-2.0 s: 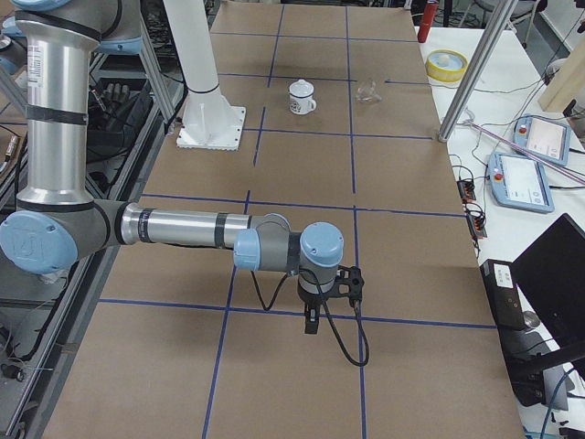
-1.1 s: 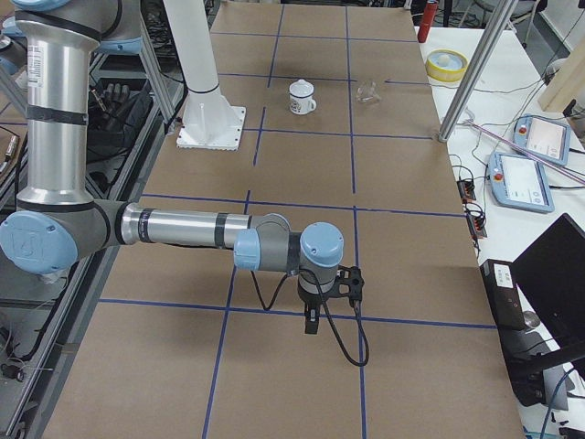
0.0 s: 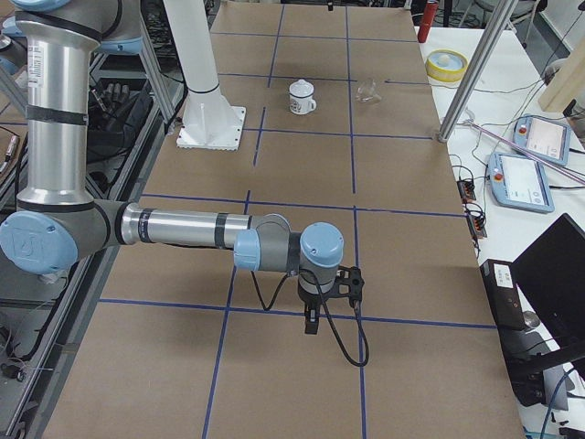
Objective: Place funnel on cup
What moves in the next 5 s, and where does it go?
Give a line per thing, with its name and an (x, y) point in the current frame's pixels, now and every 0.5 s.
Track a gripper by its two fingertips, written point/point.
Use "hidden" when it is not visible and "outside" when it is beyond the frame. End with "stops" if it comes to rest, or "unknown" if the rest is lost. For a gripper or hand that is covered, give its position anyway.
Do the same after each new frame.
white cup lid: (302, 88) (302, 88) (302, 88) (302, 88) (302, 88) (302, 88) (302, 88) (302, 88) (302, 88) (304, 80) (308, 68)
robot's left gripper: (330, 7)/(329, 15) (311, 36)/(311, 45) (305, 56)/(305, 67) (306, 75)/(306, 86) (306, 80)/(306, 90) (305, 80)/(305, 89) (303, 80)/(303, 89) (302, 82)/(302, 89) (300, 83)/(300, 90) (299, 82)/(299, 86) (303, 61)/(303, 66)

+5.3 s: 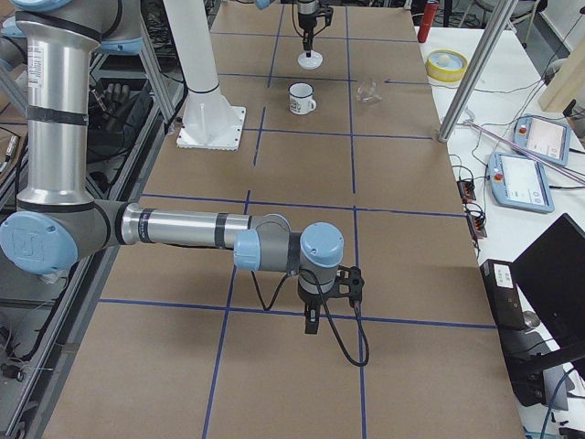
white cup lid: (310, 60) (314, 70) (318, 79) (319, 83) stops
robot's left gripper: (309, 56)/(308, 60) (315, 67)/(314, 72) (318, 77)/(317, 81) (319, 76)/(317, 84) (329, 62)/(330, 72) (342, 67)/(354, 71) (349, 88)/(364, 88) (352, 92)/(367, 91) (359, 90)/(373, 87) (364, 91)/(376, 88) (372, 91)/(376, 90)

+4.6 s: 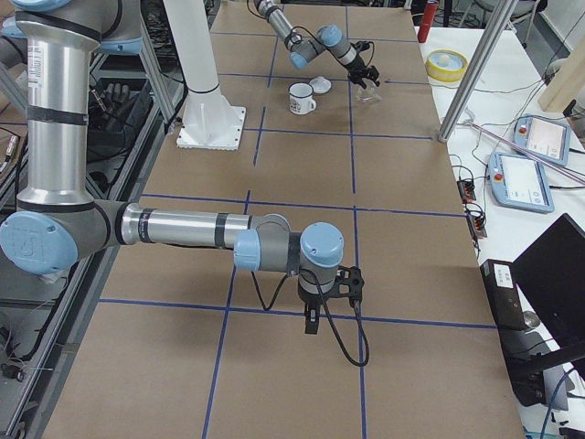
clear glass funnel: (367, 92) (369, 87) (370, 81) (351, 69) (331, 57) (314, 59) (303, 71) (300, 81) (300, 84) stops
robot's left gripper: (364, 91)/(377, 88) (374, 89)/(377, 89) (379, 80)/(379, 80) (364, 59)/(365, 59) (341, 49)/(341, 49) (316, 67)/(316, 67) (308, 79)/(308, 79) (303, 89)/(303, 89) (302, 92)/(302, 97) (307, 82)/(308, 94) (335, 53)/(335, 63)

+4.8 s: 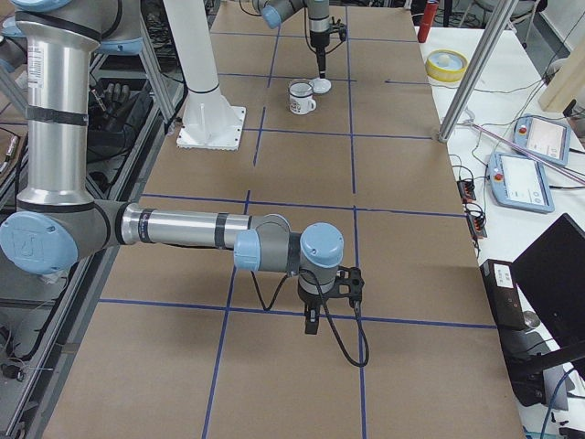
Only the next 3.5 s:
robot's left gripper: (320, 70)/(321, 81) (346, 33)/(345, 43) (353, 2)/(349, 11) outside outside stops

